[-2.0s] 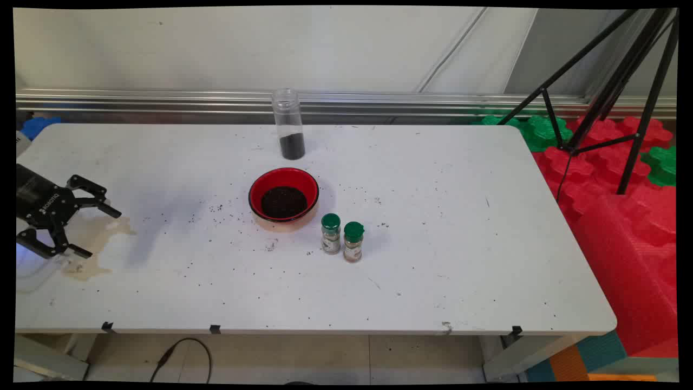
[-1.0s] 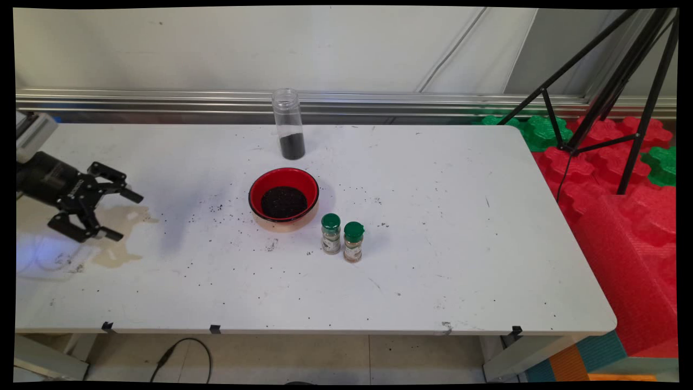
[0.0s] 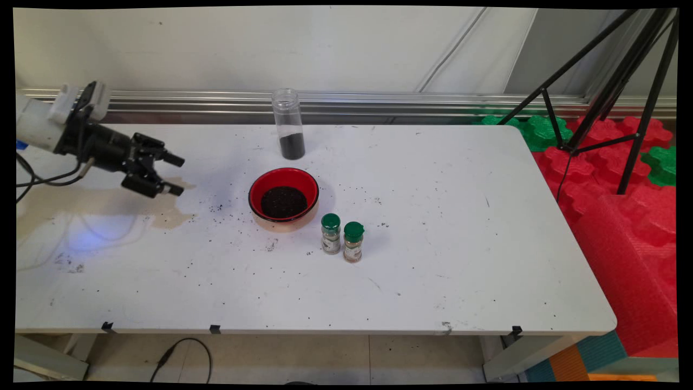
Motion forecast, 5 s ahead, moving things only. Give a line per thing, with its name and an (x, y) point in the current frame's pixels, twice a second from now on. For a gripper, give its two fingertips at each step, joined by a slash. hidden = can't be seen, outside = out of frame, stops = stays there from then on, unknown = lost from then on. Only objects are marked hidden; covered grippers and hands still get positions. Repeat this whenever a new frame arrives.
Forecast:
black two-finger gripper: (183, 163)/(182, 192) (205, 144)/(210, 170) (226, 127)/(234, 151) (239, 116)/(248, 139) (253, 111)/(260, 135) (266, 114)/(271, 139) (276, 117)/(281, 144) (283, 117)/(288, 143) (290, 114)/(295, 140) (295, 114)/(300, 135) (298, 114)/(302, 131)

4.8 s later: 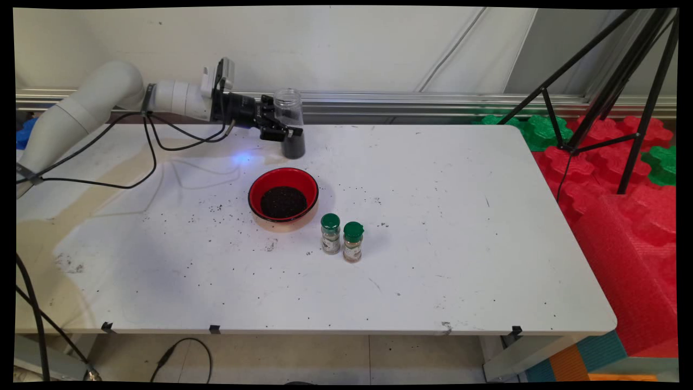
clear plastic bottle: (290, 124) (291, 123) (290, 119) (286, 120) (283, 122) (280, 124) (278, 126) (277, 130) (278, 134) stops
black two-finger gripper: (298, 115)/(302, 132) (299, 113)/(303, 130) (298, 110)/(302, 128) (293, 110)/(298, 130) (291, 112)/(294, 134) (290, 114)/(291, 137) (288, 116)/(288, 140) (289, 118)/(288, 144) (292, 122)/(288, 147) (293, 128)/(289, 148) (295, 134)/(289, 148)

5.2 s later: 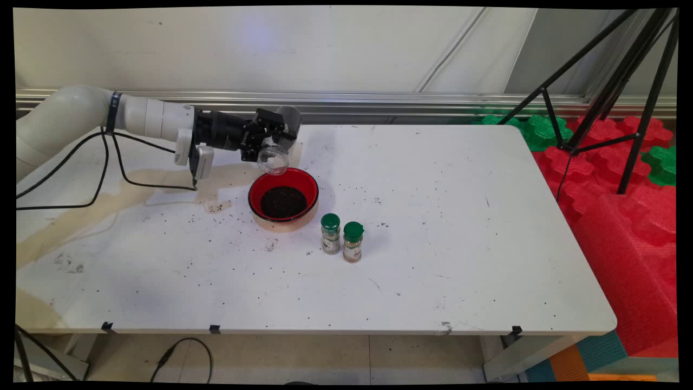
black two-finger gripper: (296, 136)/(289, 147) (297, 138)/(290, 146) (298, 138)/(291, 143) (299, 137)/(293, 141) (301, 136)/(294, 139) (302, 136)/(295, 138) (303, 136)/(296, 137) (304, 136)/(297, 136) (304, 136)/(298, 134) stops

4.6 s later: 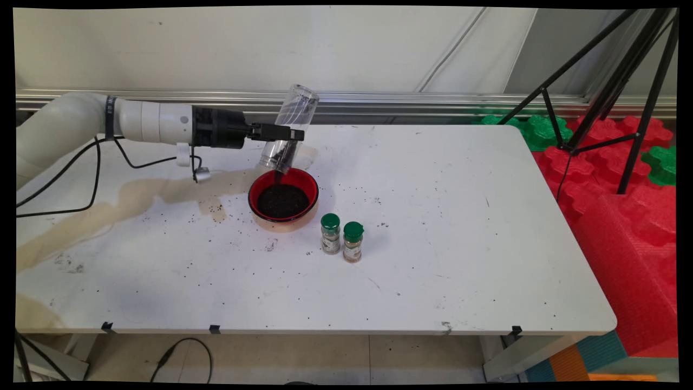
black two-finger gripper: (304, 135)/(298, 131) (304, 136)/(297, 130) (303, 136)/(297, 128) (303, 135)/(296, 126) (302, 134)/(295, 124) (300, 133)/(294, 122) (299, 131)/(293, 121) (298, 133)/(291, 127) (297, 127)/(291, 129) (297, 122)/(291, 131) (296, 116)/(291, 133)

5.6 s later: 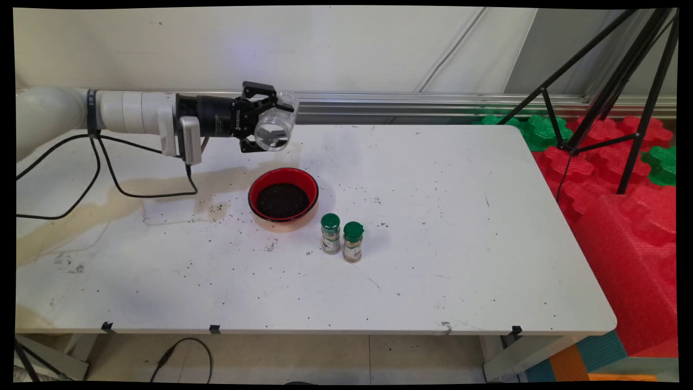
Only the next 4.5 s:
clear plastic bottle: (277, 121) (276, 119) (276, 113) (276, 106) (276, 97) (276, 95) (280, 105) (284, 115) (286, 123) (287, 130)
black two-finger gripper: (293, 109)/(289, 134) (291, 107)/(290, 135) (290, 101)/(291, 127) (289, 95)/(293, 119) (287, 88)/(293, 107) (286, 88)/(293, 103) (289, 98)/(297, 112) (293, 109)/(300, 121) (294, 116)/(301, 130) (293, 121)/(301, 136)

